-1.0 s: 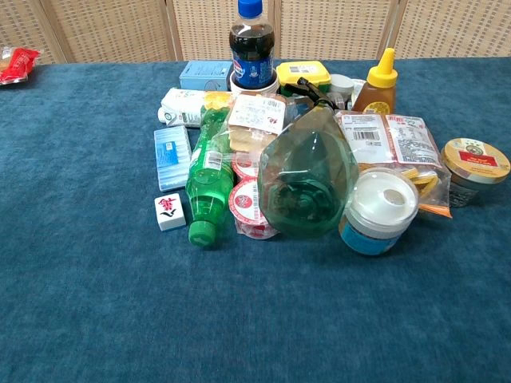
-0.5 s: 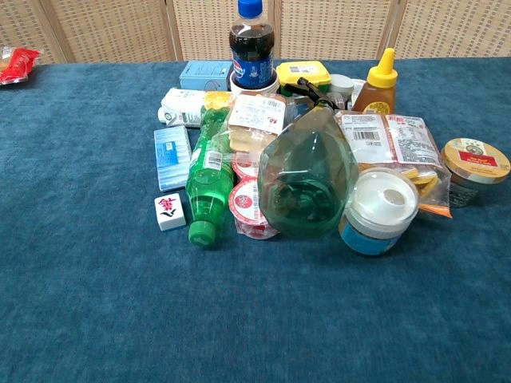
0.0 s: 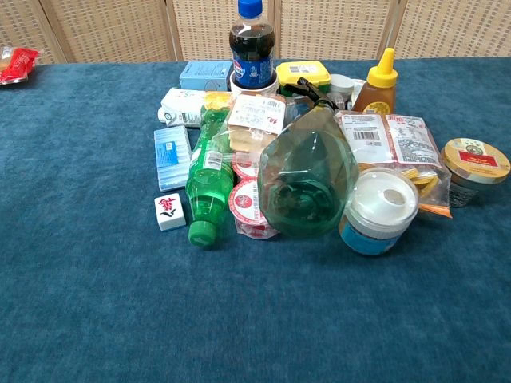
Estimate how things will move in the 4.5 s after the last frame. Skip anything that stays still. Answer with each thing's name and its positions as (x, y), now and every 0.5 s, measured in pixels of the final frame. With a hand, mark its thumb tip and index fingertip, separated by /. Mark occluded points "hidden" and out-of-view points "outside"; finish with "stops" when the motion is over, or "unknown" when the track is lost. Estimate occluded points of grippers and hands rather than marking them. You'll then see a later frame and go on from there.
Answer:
honey bottle with yellow cap: (376, 99) (376, 99) (376, 99) (376, 99) (376, 99) (376, 99) (379, 102) (389, 105) (411, 89) (416, 61)
clear snack bag with labels: (394, 159) (394, 159) (394, 159) (394, 159) (394, 159) (394, 159) (395, 164) (399, 176) stops
blue-label jar with white lid: (378, 211) (378, 211) (378, 211) (378, 211) (378, 211) (378, 211) (378, 218) (378, 231) (375, 235) (375, 235)
five-fingered robot hand: outside (482, 101)/(483, 44) (438, 95)/(437, 51) (405, 99)/(404, 63) (380, 97)/(381, 65) (359, 99)/(363, 70) (348, 95)/(352, 72) (349, 90)/(354, 77) (372, 60)/(384, 48) (380, 25)/(392, 14)

